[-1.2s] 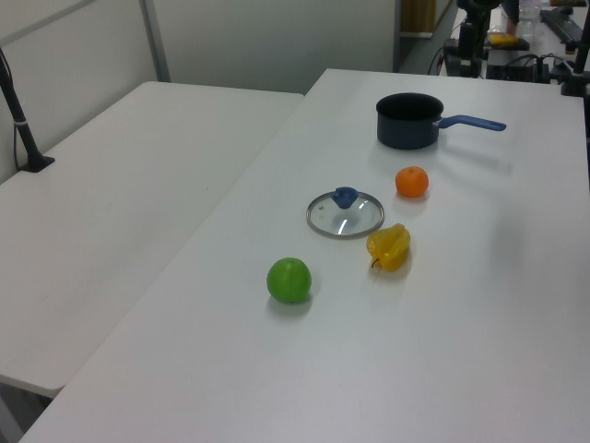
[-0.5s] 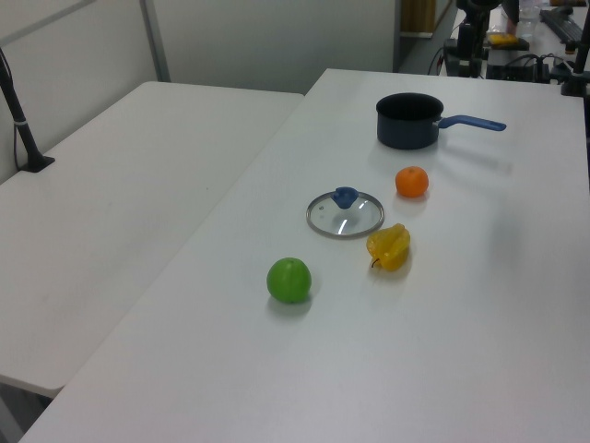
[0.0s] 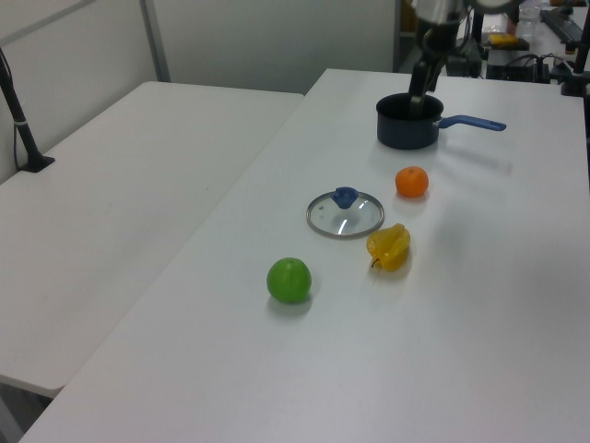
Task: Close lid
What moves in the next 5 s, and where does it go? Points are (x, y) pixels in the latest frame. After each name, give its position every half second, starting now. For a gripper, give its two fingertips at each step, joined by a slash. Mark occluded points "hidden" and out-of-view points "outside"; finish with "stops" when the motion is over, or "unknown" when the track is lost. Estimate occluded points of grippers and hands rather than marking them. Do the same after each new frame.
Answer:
glass lid with blue knob: (345, 212) (345, 212) (345, 212) (345, 212) (345, 212) (345, 209) (356, 173) (386, 110) (416, 93) (415, 98) (410, 100)
gripper: (428, 93)/(414, 111) (391, 138)/(374, 156) (369, 171)/(351, 189) (358, 184)/(340, 202) (355, 188)/(338, 206) (350, 192)/(338, 205) (361, 157)/(347, 168) (393, 89)/(377, 97) (426, 74)/(409, 82) (424, 84)/(407, 89) (419, 86)/(402, 91)

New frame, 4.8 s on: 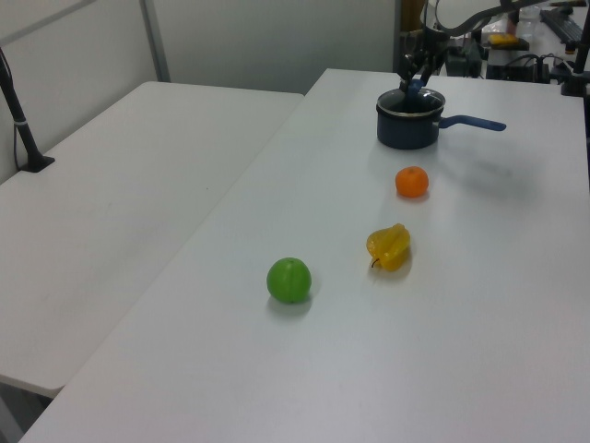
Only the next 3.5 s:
gripper: (421, 86)/(404, 91) (418, 86)/(401, 91) (418, 85)/(401, 90) (419, 89)/(402, 95) (423, 87)/(400, 93) (417, 76)/(393, 84) (402, 67)/(381, 83) (432, 57)/(416, 78)

